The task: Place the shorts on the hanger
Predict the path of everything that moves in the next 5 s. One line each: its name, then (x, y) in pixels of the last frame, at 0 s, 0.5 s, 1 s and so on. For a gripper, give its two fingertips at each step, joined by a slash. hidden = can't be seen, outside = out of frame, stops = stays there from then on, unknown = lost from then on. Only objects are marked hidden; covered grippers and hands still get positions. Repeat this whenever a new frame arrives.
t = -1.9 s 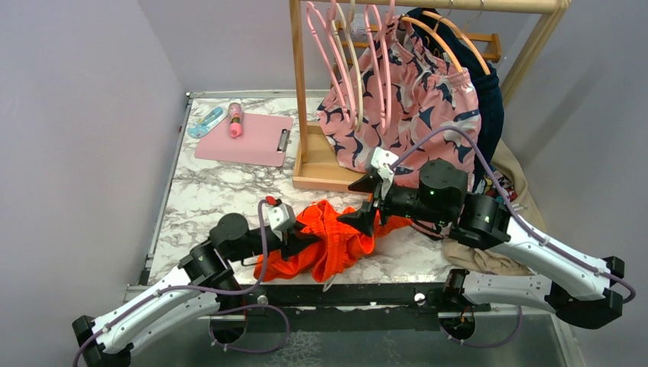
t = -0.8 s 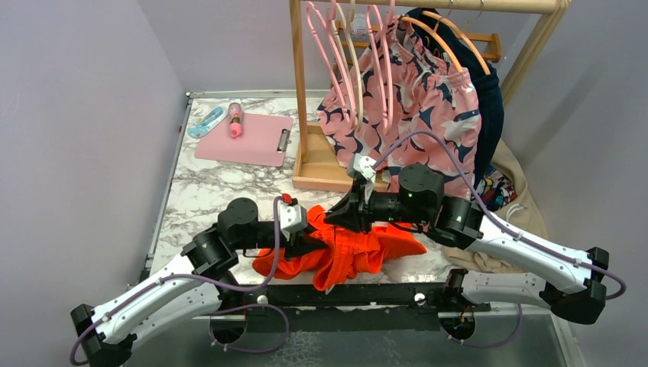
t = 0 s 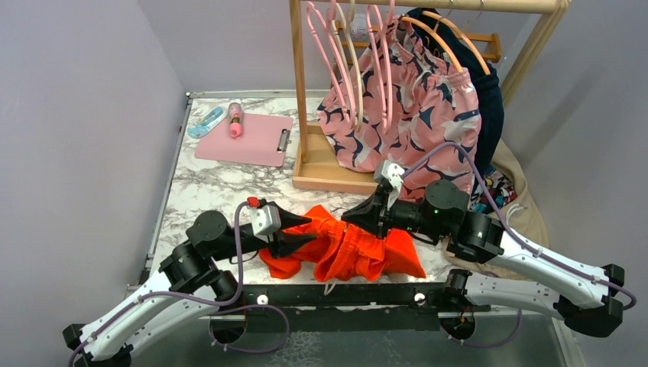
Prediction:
pale yellow hanger: hidden hidden hidden hidden (341, 226) (341, 222) (339, 225) (337, 231) (337, 233) (337, 234) (327, 228)
robot's left gripper: (313, 221)/(317, 234) (313, 216)/(316, 224) (317, 217)/(320, 227) (316, 220)/(316, 220) (301, 208)/(301, 208) (295, 198)/(298, 201) (296, 188)/(307, 214) (333, 211)/(334, 237) (336, 220)/(337, 244) (339, 228)/(339, 239) (337, 231)/(337, 235)
robot's right gripper: (342, 216)/(342, 216) (342, 216)/(342, 216) (341, 216)/(341, 216) (341, 216)/(341, 216) (349, 211)/(349, 211) (358, 207)/(358, 207) (351, 208)/(351, 208) (345, 219)/(345, 219) (342, 220)/(342, 220) (342, 221)/(342, 221) (340, 223)/(341, 214)

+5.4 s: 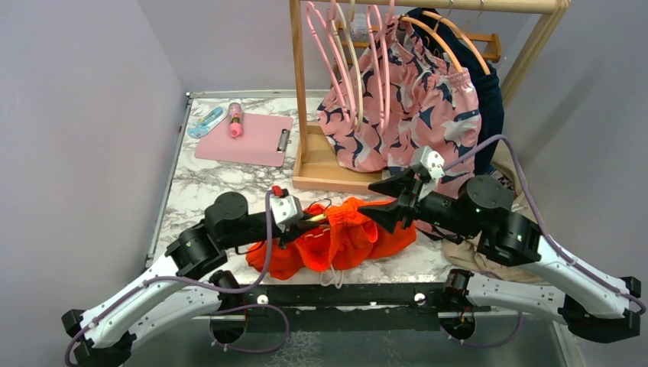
orange shorts: (332, 237) (329, 236) (329, 236) (329, 236) (327, 232) (318, 227) (312, 225) stops
pale yellow hanger: (318, 223) (314, 221) (314, 221) (314, 220) (309, 218) (295, 216) (287, 215) (281, 213) (275, 214) stops
robot's left gripper: (319, 220)/(320, 223) (313, 217)/(314, 220) (313, 217)/(314, 220) (312, 219)/(313, 222) (308, 215)/(309, 218) (292, 214)/(294, 217) (278, 211)/(280, 215) (277, 214)/(278, 217) (269, 215)/(271, 218) stops
robot's right gripper: (357, 207)/(366, 187) (349, 205)/(359, 193) (351, 202)/(355, 197) (357, 197)/(357, 197) (368, 169)/(368, 169) (376, 181)/(392, 170) (375, 194)/(393, 182) (373, 183)/(379, 179) (391, 178)/(391, 178) (399, 188)/(399, 188) (403, 196)/(403, 196)

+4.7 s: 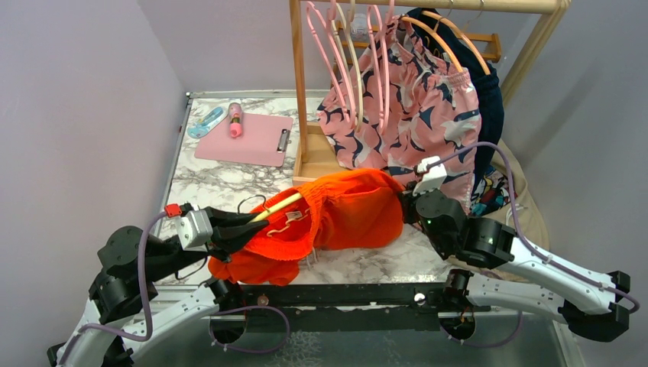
orange shorts: (308, 222) (309, 224) (309, 225) (315, 242) (324, 247) (327, 249) (331, 250) (341, 245) (359, 223) (366, 223) (368, 226)
pale yellow hanger: (270, 214) (271, 214) (275, 214) (319, 222) (330, 229) (333, 228) (337, 230) (357, 222) (382, 201) (389, 200) (393, 204)
robot's left gripper: (266, 215)/(268, 219) (267, 216)/(268, 219) (272, 214)/(274, 217) (313, 222)/(314, 225) (326, 227)/(327, 231) (330, 225)/(330, 229) (323, 209)/(327, 231) (257, 198)/(271, 224) (255, 205)/(269, 230) (262, 206)/(275, 227) (277, 214)/(278, 215)
robot's right gripper: (401, 192)/(401, 192) (403, 197)/(404, 197) (398, 194)/(413, 181) (356, 214)/(361, 193) (343, 230)/(344, 211) (330, 228)/(331, 221) (333, 227)/(333, 226) (355, 218)/(355, 217) (387, 194)/(387, 192) (393, 196)/(393, 194) (394, 199)/(394, 198)

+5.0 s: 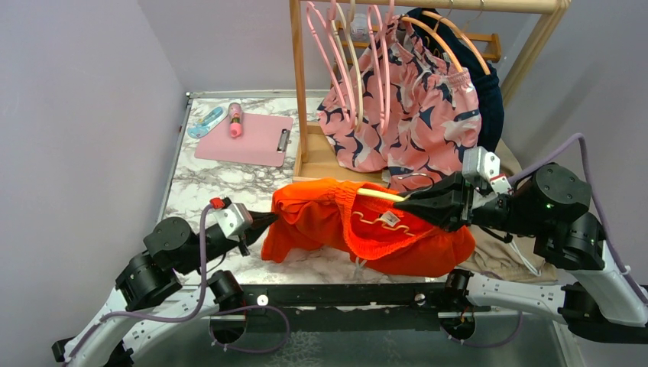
orange shorts: (368, 226) (369, 228) (368, 231) (363, 244) (359, 248) (361, 249) (362, 249) (361, 249) (357, 249) (354, 247) (352, 247)
pale yellow hanger: (393, 204) (397, 206) (392, 208) (367, 218) (359, 221) (364, 222) (367, 223) (366, 223) (361, 221) (356, 219) (353, 217)
robot's left gripper: (277, 214)/(278, 215) (272, 208)/(272, 208) (243, 186)/(262, 211) (308, 187)/(316, 219) (324, 205)/(325, 220) (315, 215)/(315, 216) (306, 216)/(306, 216) (299, 195)/(306, 223) (327, 191)/(330, 221) (336, 200)/(337, 226) (339, 213)/(339, 217)
robot's right gripper: (394, 199)/(394, 198) (401, 202)/(401, 200) (396, 203)/(396, 202) (359, 215)/(359, 214) (357, 217)/(357, 216) (361, 218)/(361, 217) (367, 218)/(367, 216) (367, 217)/(367, 216) (358, 217)/(359, 216) (354, 215)/(355, 214) (353, 216)/(353, 214)

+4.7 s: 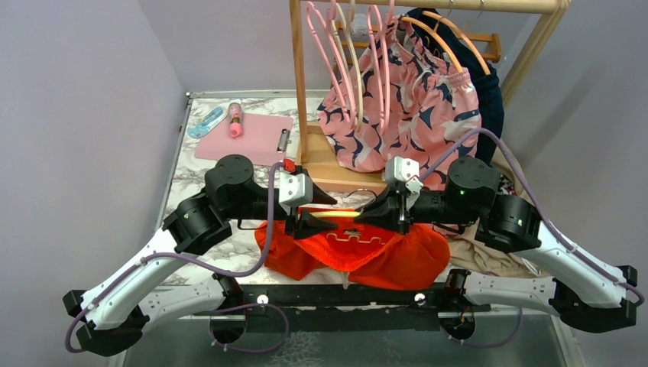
orange shorts: (353, 247) (351, 247) (346, 244) (342, 240) (339, 239) (335, 238) (332, 231) (326, 217) (325, 213) (333, 227) (334, 237)
pale yellow hanger: (354, 219) (352, 216) (347, 214) (342, 213) (338, 211) (333, 208) (328, 202) (316, 189) (312, 186) (327, 197) (330, 206)
robot's left gripper: (338, 204)/(338, 225) (338, 214)/(338, 217) (329, 212)/(330, 215) (322, 211)/(323, 215) (319, 209)/(320, 213) (311, 209)/(312, 213) (307, 205)/(308, 209) (290, 186)/(291, 191) (293, 183)/(295, 187) (308, 196)/(309, 200) (309, 206)/(309, 210)
robot's right gripper: (353, 216)/(354, 214) (353, 216)/(353, 214) (359, 208)/(362, 192) (370, 201)/(374, 187) (372, 197)/(376, 187) (379, 193)/(382, 186) (386, 182)/(389, 178) (408, 169)/(418, 153) (400, 182)/(410, 155) (383, 191)/(389, 164) (376, 204)/(379, 190)

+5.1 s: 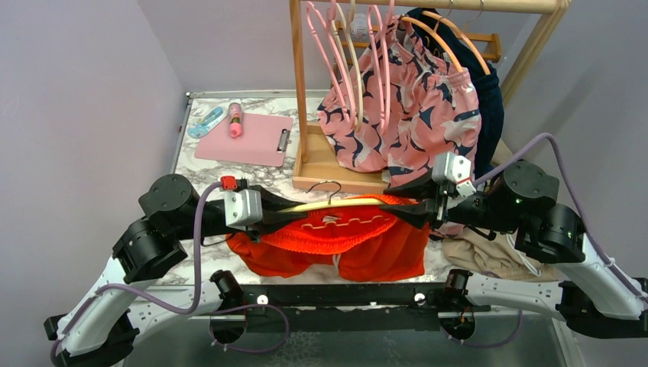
orange shorts: (333, 239) (330, 240) (328, 240) (328, 242) (322, 244) (318, 242) (315, 242) stops
pale yellow hanger: (329, 208) (325, 210) (320, 213) (318, 217) (303, 221) (296, 219) (293, 218) (292, 219) stops
robot's left gripper: (307, 208)/(307, 212) (303, 211)/(303, 215) (298, 214)/(299, 218) (300, 218)/(300, 222) (282, 222)/(283, 226) (276, 219)/(277, 224) (273, 220)/(274, 224) stops
robot's right gripper: (380, 203)/(383, 190) (381, 200)/(382, 194) (385, 207)/(390, 191) (389, 199)/(395, 176) (407, 205)/(414, 187) (399, 219)/(405, 202) (391, 210)/(393, 204) (397, 209)/(399, 205) (396, 212)/(398, 206) (399, 211)/(405, 199) (394, 207)/(396, 203)

